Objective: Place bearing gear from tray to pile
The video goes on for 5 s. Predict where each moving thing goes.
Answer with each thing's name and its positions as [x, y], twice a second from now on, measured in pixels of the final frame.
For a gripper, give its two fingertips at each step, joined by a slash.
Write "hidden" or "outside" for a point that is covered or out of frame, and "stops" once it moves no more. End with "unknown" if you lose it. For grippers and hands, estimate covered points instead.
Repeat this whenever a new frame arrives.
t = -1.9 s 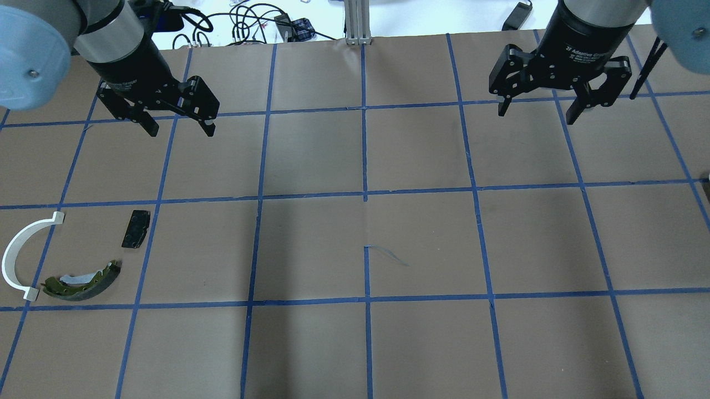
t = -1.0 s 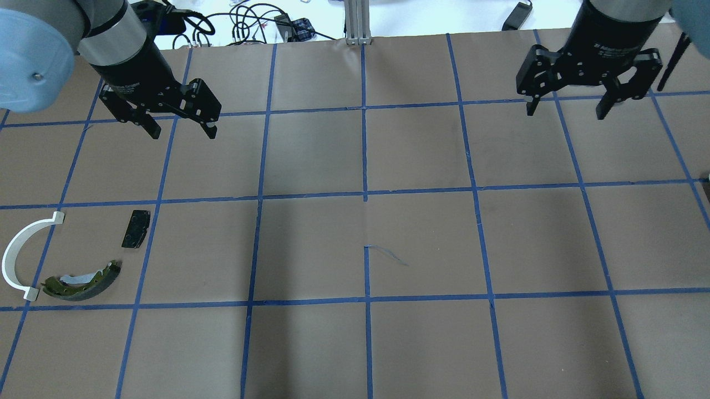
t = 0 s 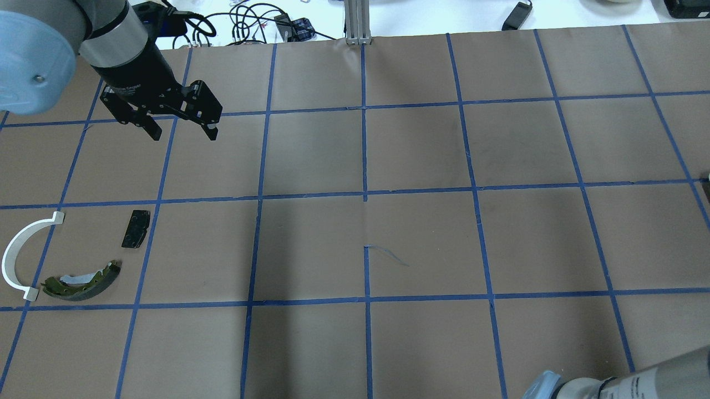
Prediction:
robot's right gripper: outside outside outside outside outside outside outside outside outside [622, 131]/[633, 130] [455, 139]/[466, 138]

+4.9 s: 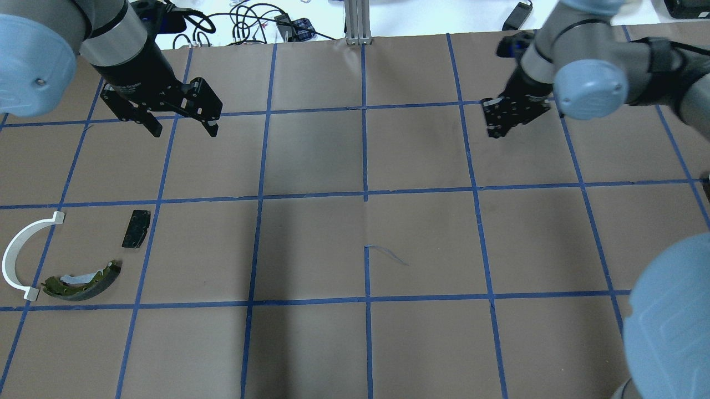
small black bearing gear: [494, 134] [423, 158] [356, 181] [347, 180] [342, 180] stops
robot's left gripper: [163, 133]/[214, 133] [163, 133]/[214, 132] [162, 127]/[214, 126] [174, 124]/[222, 123] [204, 127]/[250, 125] [262, 134]/[304, 132] [302, 149]/[341, 148] [321, 162]/[358, 163] [328, 173]/[362, 175] [331, 178]/[356, 180] [338, 181]/[347, 181]
robot's right gripper: [493, 132]/[503, 132] [380, 164]/[391, 163] [353, 177]/[368, 177] [379, 144]/[418, 144] [506, 120]/[548, 127] [650, 133]/[696, 140] outside outside outside outside outside

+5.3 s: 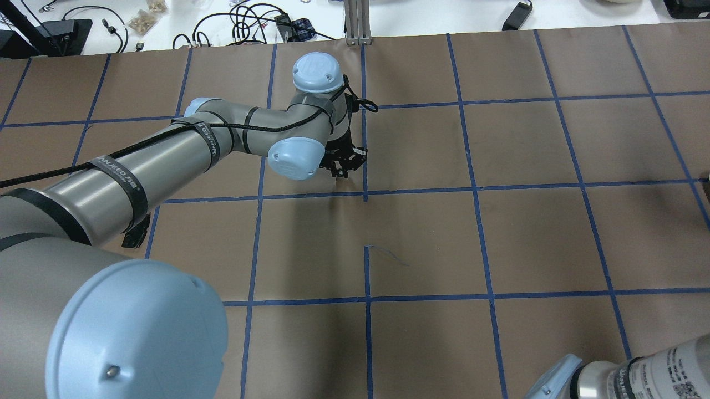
small black bearing gear: [339, 174] [273, 132] [175, 116] [111, 153] [93, 191] [100, 220] [104, 231] stops
small black bearing gear: hidden [656, 174] [503, 170] [386, 190] [361, 195] [346, 178] [336, 165] [332, 157] stops
robot's left gripper: [336, 174]/[345, 175] [272, 133]/[282, 133] [172, 117]/[183, 117] [105, 156]/[116, 156] [90, 193]/[101, 193] [95, 224]/[105, 223] [100, 234]/[110, 233] [101, 236]/[112, 235] [85, 225]/[118, 223] [104, 161]/[143, 155] [187, 126]/[228, 123]
robot's right gripper: outside [675, 172]/[687, 174] [503, 166]/[514, 170] [383, 190]/[392, 195] [361, 194]/[373, 201] [352, 160]/[386, 178] [401, 111]/[444, 128] [466, 96]/[520, 107] [467, 94]/[525, 101] [474, 82]/[535, 86] [474, 70]/[535, 72]

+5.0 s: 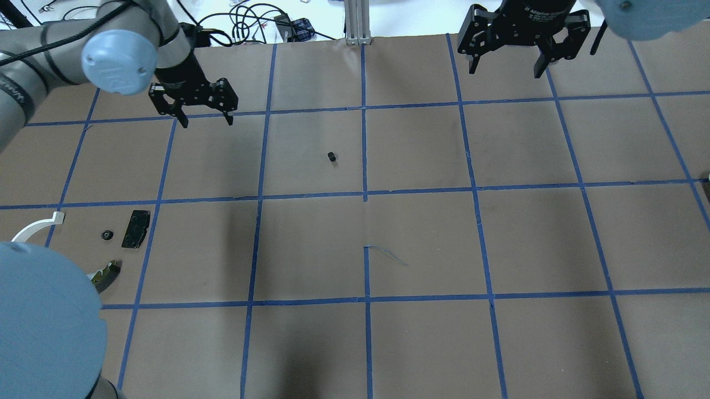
small black bearing gear: [332, 157] [332, 157] [332, 157] [332, 157] [332, 157] [325, 158] [280, 137] [203, 140] [114, 162] [76, 208] [82, 233]
robot's left gripper: [189, 126]/[230, 123] [263, 125]/[301, 121] [298, 145]/[334, 139] [309, 156]/[344, 149] [315, 160]/[344, 153] [322, 160]/[327, 159] [288, 141]/[294, 141] [201, 127]/[207, 127] [113, 163]/[119, 163] [71, 212]/[77, 211] [84, 237]/[89, 237]

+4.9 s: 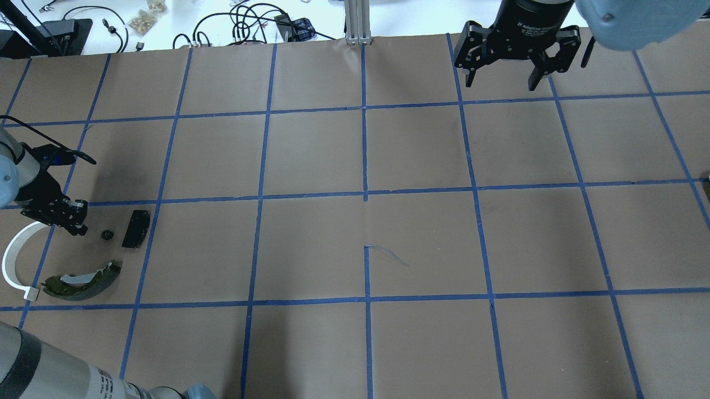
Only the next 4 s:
small black bearing gear: [79, 231] [90, 239] [89, 239] [95, 236] stops
robot's left gripper: [79, 233]/[84, 233] [91, 244]/[96, 243] [88, 243]/[94, 242] [91, 239]/[99, 239] [78, 234]/[102, 233] [57, 204]/[94, 203] [73, 152]/[117, 149] [126, 112]/[177, 110] [174, 137]/[226, 140]
robot's right gripper: [471, 84]/[530, 86] [472, 84]/[530, 86] [473, 86]/[531, 88] [471, 87]/[530, 89] [470, 94]/[528, 96] stops

